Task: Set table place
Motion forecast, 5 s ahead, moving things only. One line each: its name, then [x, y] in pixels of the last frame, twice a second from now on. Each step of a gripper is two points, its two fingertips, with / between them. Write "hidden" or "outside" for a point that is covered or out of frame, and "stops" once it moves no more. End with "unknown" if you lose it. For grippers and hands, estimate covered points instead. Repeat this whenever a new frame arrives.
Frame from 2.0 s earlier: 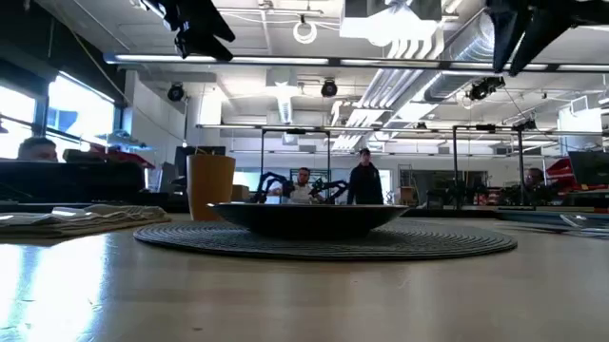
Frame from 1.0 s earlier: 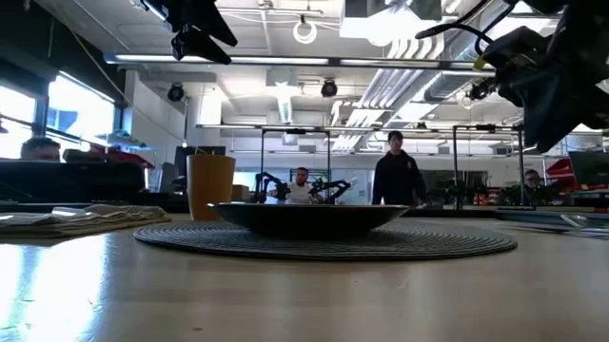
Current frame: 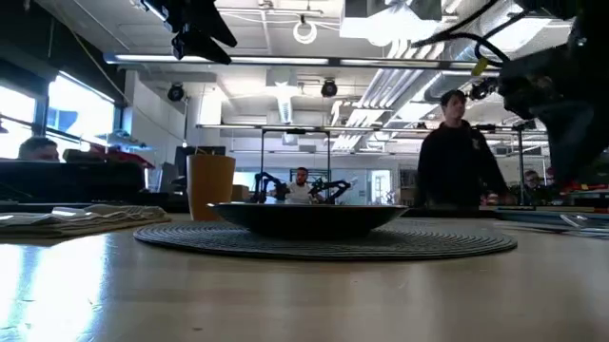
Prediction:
left gripper: [230, 62]/[237, 44] [230, 62]/[237, 44] [233, 60]/[238, 41] [235, 57]/[240, 39] [238, 55]/[242, 36] [239, 54]/[243, 35] [241, 55]/[245, 36] [244, 55]/[248, 37] stops
right gripper: [557, 186]/[563, 185] [527, 122]/[532, 121] outside outside outside outside outside outside outside outside outside

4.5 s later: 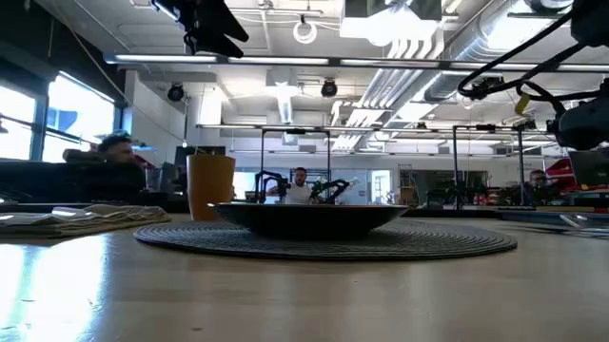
silver table knife: [577, 231] [570, 230] [563, 229] [563, 229] [563, 229] [563, 229] [563, 229] [577, 231] [577, 231] [566, 231] [555, 231]

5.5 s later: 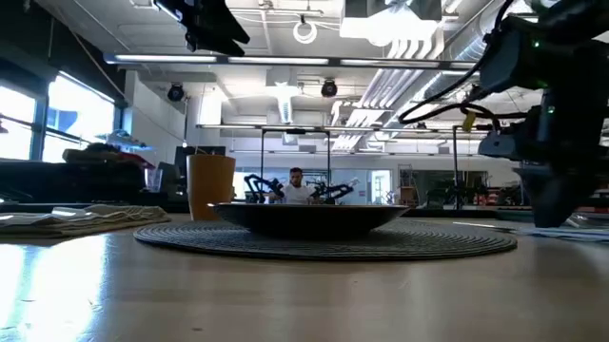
right gripper: [540, 227]/[555, 227] [576, 228]/[588, 228] [602, 229]/[607, 229] outside outside [570, 229]/[578, 230] [523, 222]/[528, 222] [514, 220]/[520, 220] [522, 221]/[528, 221] [514, 227]/[521, 227] [501, 226]/[509, 227]

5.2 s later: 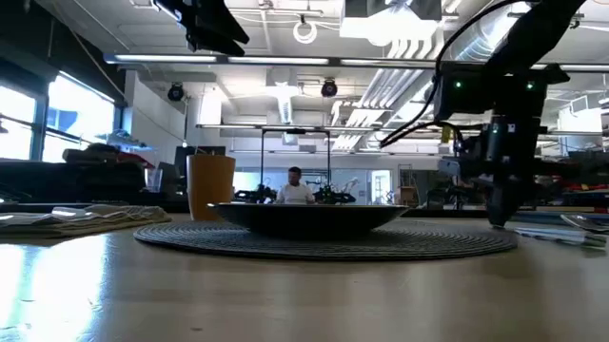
right gripper: [494, 226]/[501, 227] [485, 225]/[493, 226] [479, 188]/[485, 188] [475, 165]/[480, 165] outside outside [595, 179]/[605, 179] outside outside outside outside

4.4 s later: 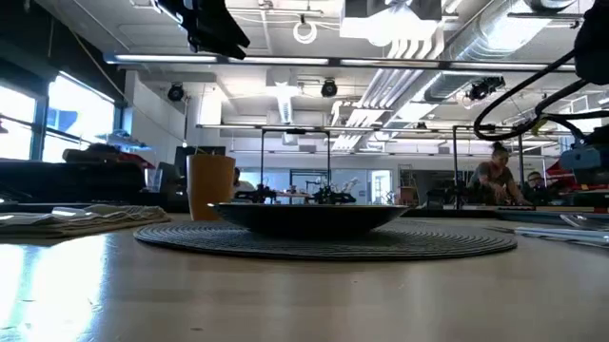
silver spoon: [586, 222] [588, 222] [589, 222] [578, 223] [560, 224] [548, 225] [547, 225] [548, 225] stops
right gripper: outside outside outside outside outside [556, 228]/[578, 224] [558, 228]/[582, 224] [564, 228]/[588, 225] [574, 229]/[599, 226] [571, 229]/[597, 226] [563, 229]/[595, 227]

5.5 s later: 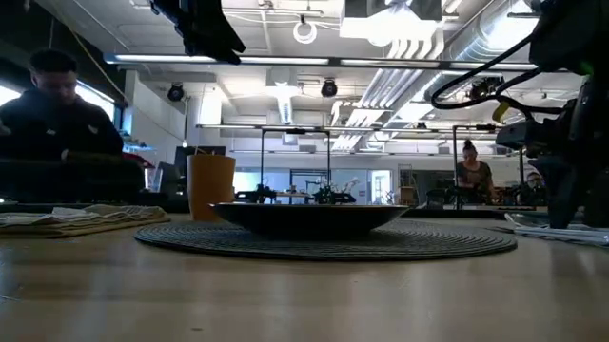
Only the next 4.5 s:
left gripper: [239, 64]/[245, 50] [240, 63]/[245, 49] [234, 67]/[239, 53] [209, 85]/[216, 75] [183, 103]/[190, 97] [162, 116]/[167, 112] [143, 127]/[147, 126] [131, 136]/[136, 135] [112, 148]/[116, 147] [79, 173]/[86, 172]
right gripper: [558, 228]/[592, 226] [552, 201]/[584, 202] [454, 72]/[473, 78] [380, 50]/[392, 55] [367, 75]/[377, 78] [380, 82]/[391, 85] [391, 89]/[402, 91] [397, 93]/[406, 96] [403, 86]/[413, 89] [404, 83]/[415, 86]

